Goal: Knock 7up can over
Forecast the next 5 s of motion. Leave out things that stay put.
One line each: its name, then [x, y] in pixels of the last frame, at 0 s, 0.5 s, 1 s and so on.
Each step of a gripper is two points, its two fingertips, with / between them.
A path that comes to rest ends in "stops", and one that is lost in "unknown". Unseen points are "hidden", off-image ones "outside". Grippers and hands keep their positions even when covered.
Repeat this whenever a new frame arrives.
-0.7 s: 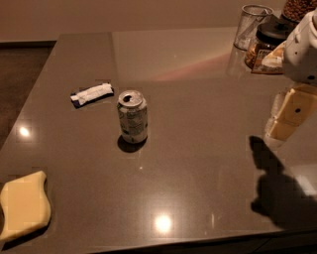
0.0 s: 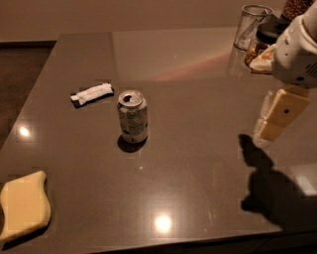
silver 7up can: [133, 117] [133, 117] [133, 117] [133, 117] [133, 117] [133, 117] [133, 117] [143, 101] [153, 85] [161, 76] [167, 79]
robot gripper: [261, 143]/[251, 65] [221, 141]/[213, 70] [179, 141]/[177, 72] [146, 142]/[155, 78] [127, 140]/[143, 82] [118, 137]/[136, 86] [114, 131]/[130, 94] [126, 113]/[138, 83] [138, 94]/[147, 73] [148, 84]/[154, 67] [156, 91]/[159, 72]

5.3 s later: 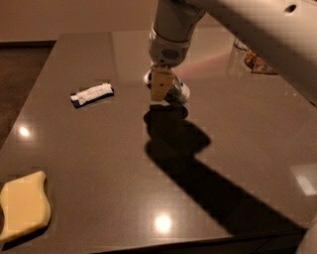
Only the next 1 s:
silver 7up can: [167, 86] [158, 97] [146, 108]
robot gripper: [157, 99]/[159, 80] [153, 114]/[156, 91] [150, 131]/[153, 95]

